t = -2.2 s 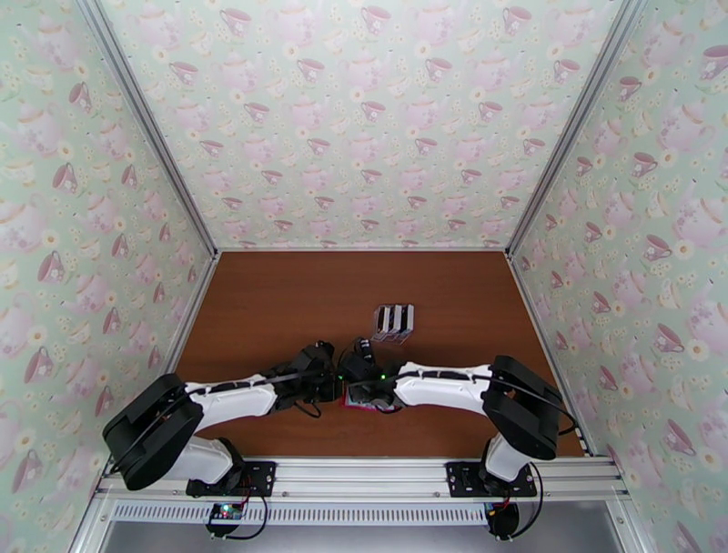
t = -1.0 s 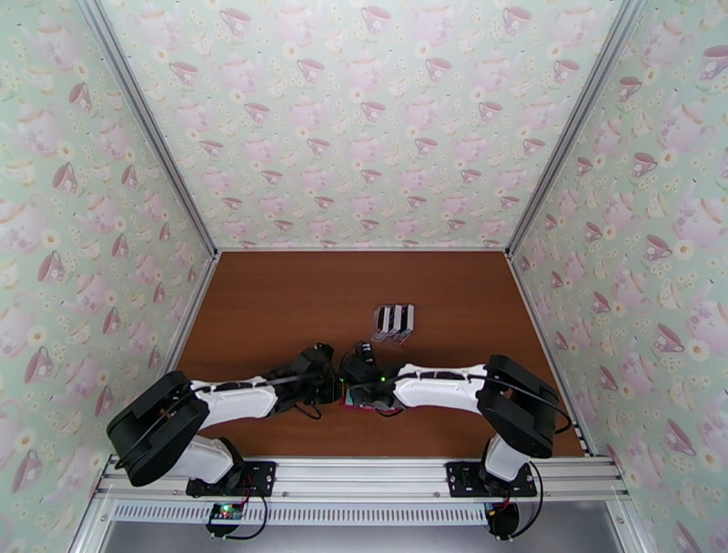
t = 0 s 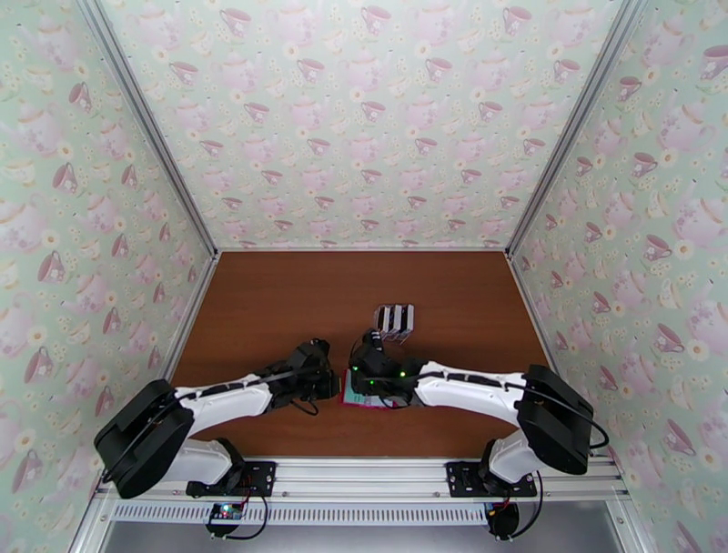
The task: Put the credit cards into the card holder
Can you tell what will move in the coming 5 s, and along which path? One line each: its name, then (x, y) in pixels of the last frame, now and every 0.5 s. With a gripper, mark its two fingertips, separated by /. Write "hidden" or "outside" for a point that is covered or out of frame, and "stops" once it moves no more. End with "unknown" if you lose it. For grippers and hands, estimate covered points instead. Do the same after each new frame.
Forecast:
left gripper: (342, 382)/(342, 388) (348, 388)/(348, 393) (351, 392)/(351, 397) (353, 394)/(353, 399) (357, 393)/(357, 399) stops
right gripper: (357, 381)/(357, 387) (367, 380)/(367, 386) (372, 380)/(372, 386) (373, 380)/(373, 386) (370, 379)/(370, 385) (367, 379)/(367, 385) (368, 378)/(368, 384) (373, 378)/(373, 383) (375, 378)/(375, 383) (375, 376)/(375, 382) (371, 373)/(371, 379)

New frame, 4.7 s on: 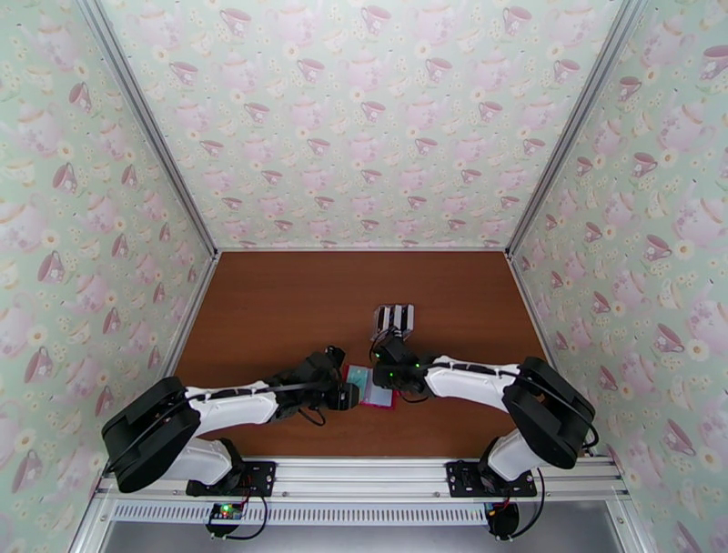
left gripper: (359, 391)/(359, 397) (361, 393)/(361, 398) (362, 393)/(362, 398) (359, 391)/(359, 397) (356, 391)/(356, 396) (356, 390)/(356, 395) (361, 378)/(361, 383) (372, 349)/(372, 355) (379, 325)/(379, 331) stops
right gripper: (374, 375)/(374, 381) (369, 372)/(369, 378) (361, 372)/(361, 378) (356, 371)/(356, 377) (357, 370)/(357, 376) (359, 368)/(359, 374) (368, 356)/(368, 362) (386, 325)/(386, 335) (391, 315)/(394, 324) (393, 316)/(396, 323) (394, 316)/(399, 321)

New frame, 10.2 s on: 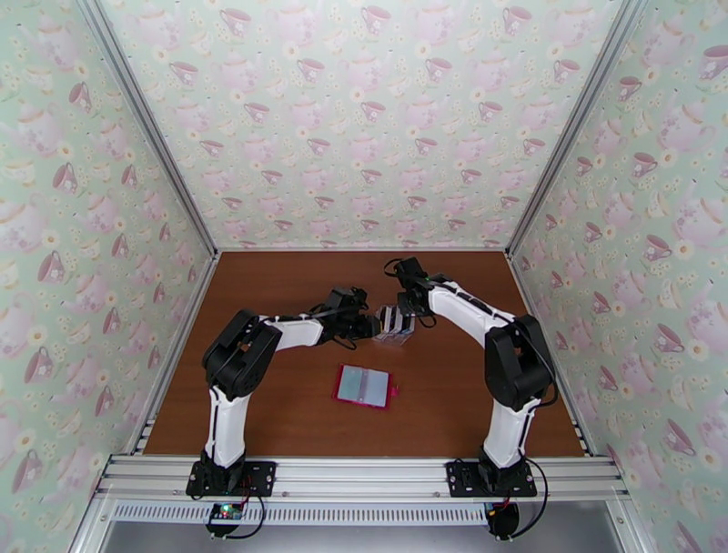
black credit card: hidden (401, 319) (402, 312) (403, 314) (401, 333) (399, 353) (387, 365) (375, 376) (369, 381) stops
left gripper: (381, 324)/(381, 330) (382, 324)/(382, 330) (382, 324)/(382, 330) (381, 324)/(381, 330) (378, 324)/(378, 329) (374, 323)/(374, 329) (365, 345)/(365, 351) (355, 367)/(355, 372) (351, 378)/(351, 383) stops
right gripper: (402, 313)/(407, 314) (400, 312)/(404, 313) (401, 306)/(404, 307) (403, 308)/(406, 310) (403, 324)/(405, 327) (404, 340)/(405, 345) (392, 352)/(394, 357) (381, 364)/(382, 368) (376, 369)/(377, 374) stops

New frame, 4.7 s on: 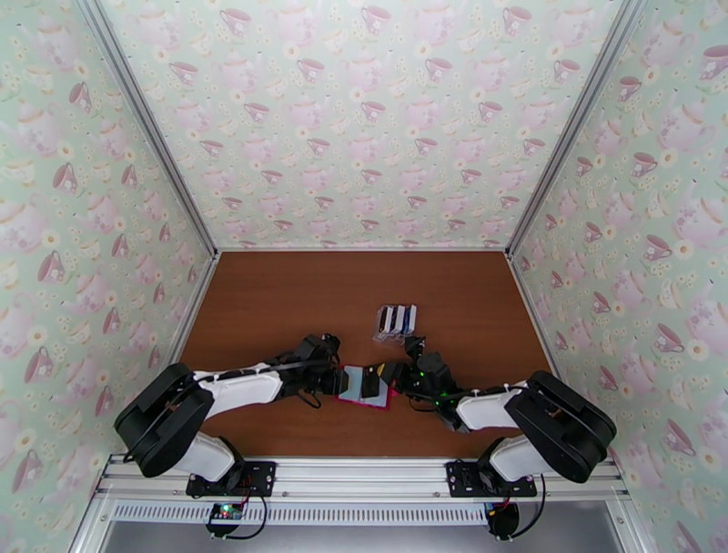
right gripper: (377, 370)/(378, 374) (376, 371)/(377, 375) (375, 371)/(376, 375) (373, 372)/(374, 377) (372, 374)/(373, 379) (370, 375)/(371, 380) (368, 376)/(369, 380) (364, 376)/(365, 382) (363, 379)/(364, 385) (363, 383)/(364, 388) (363, 386)/(364, 392)

